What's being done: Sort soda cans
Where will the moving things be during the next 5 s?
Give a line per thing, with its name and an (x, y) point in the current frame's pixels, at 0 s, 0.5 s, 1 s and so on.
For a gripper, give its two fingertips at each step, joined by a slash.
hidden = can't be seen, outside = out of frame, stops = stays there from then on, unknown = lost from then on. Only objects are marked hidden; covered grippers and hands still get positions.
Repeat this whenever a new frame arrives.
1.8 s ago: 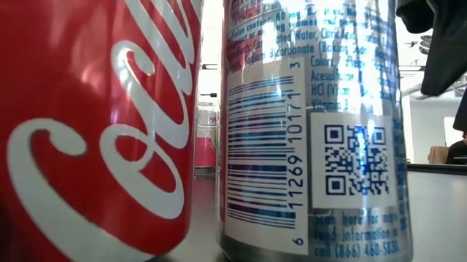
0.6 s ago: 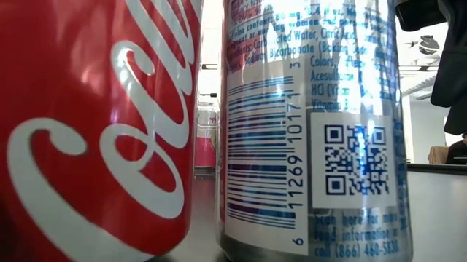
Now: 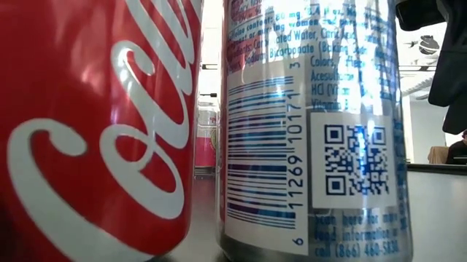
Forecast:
right gripper: (433, 103)/(447, 132) (423, 103)/(443, 132) (419, 104)/(439, 132) (415, 105)/(435, 132) (411, 106)/(431, 132) (410, 105)/(431, 132) (410, 105)/(431, 132) (409, 104)/(431, 132) (410, 104)/(431, 132) (397, 107)/(425, 133) (382, 106)/(412, 134)

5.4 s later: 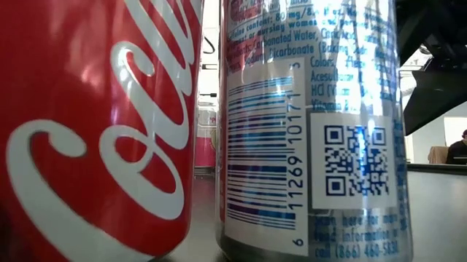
right gripper: (371, 103)/(401, 135) (369, 102)/(402, 135) (369, 102)/(402, 135) (369, 102)/(403, 135) (369, 101)/(402, 135) (365, 99)/(400, 135) (361, 97)/(396, 135) (357, 94)/(392, 134) (350, 90)/(387, 133) (346, 86)/(382, 131) (346, 84)/(379, 128)

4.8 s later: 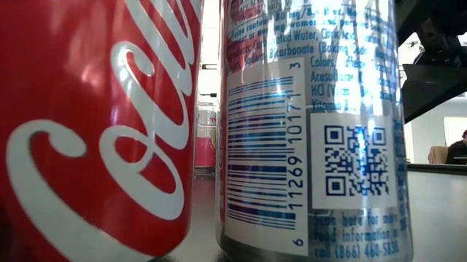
silver and blue Red Bull can: (312, 120) (312, 120) (312, 120) (312, 120) (312, 120) (312, 120) (312, 120) (310, 120) (300, 120) (290, 120) (285, 120)
right gripper: (344, 84)/(379, 130) (349, 83)/(379, 126) (369, 89)/(401, 128) (361, 33)/(401, 65) outside (351, 25)/(413, 51) (320, 36)/(401, 61) (295, 21)/(379, 46) (274, 15)/(361, 41) (253, 10)/(343, 35) (244, 7)/(330, 32)

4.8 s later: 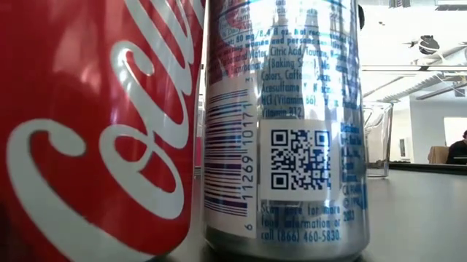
silver and blue Red Bull can: (285, 120) (285, 120) (300, 79) (233, 44) hidden hidden hidden hidden hidden hidden hidden
right gripper: (244, 7)/(332, 33) (244, 6)/(326, 30) (259, 1)/(325, 15) (213, 15)/(243, 23) (167, 28)/(189, 35) (139, 47)/(161, 55) (135, 84)/(155, 89) (133, 110)/(152, 115) (130, 118)/(154, 122) (137, 94)/(165, 101) (147, 49)/(176, 61)

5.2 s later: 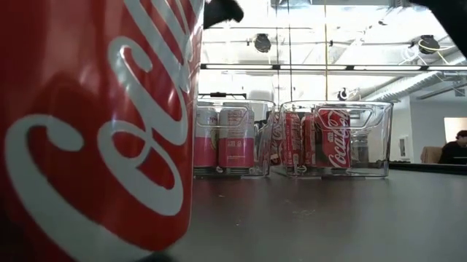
red Coca-Cola can: (95, 122) (95, 122) (95, 122) (95, 122) (95, 122) (95, 121) (97, 115) (95, 115) (104, 100) (145, 45) (222, 34)
right gripper: (150, 29)/(179, 44) outside outside outside outside (50, 12)/(163, 39) (45, 37)/(171, 71) (48, 52)/(171, 87) (59, 37)/(172, 64) (109, 12)/(186, 29) (199, 17)/(242, 23)

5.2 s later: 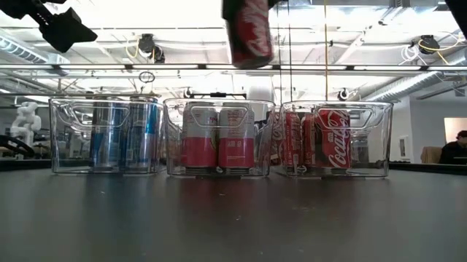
red Coca-Cola can: (248, 31) (266, 32) (287, 51) (297, 86) (299, 122) (300, 133) (301, 136) stops
right gripper: (228, 19)/(261, 20) (251, 26)/(278, 22) (273, 51)/(298, 48) (282, 86)/(307, 84) (284, 117)/(310, 116) (285, 127)/(312, 126) (285, 130)/(313, 128) (286, 132)/(314, 131) (296, 107)/(318, 112) (306, 79)/(322, 93) (317, 51)/(326, 73)
left gripper: (97, 36)/(68, 0) (100, 38)/(74, 2) (103, 38)/(79, 5) (107, 38)/(85, 9) (107, 38)/(85, 9) (107, 38)/(85, 9) (107, 38)/(85, 9) (107, 38)/(85, 9) (112, 36)/(94, 9) (117, 35)/(102, 9) (122, 34)/(111, 8)

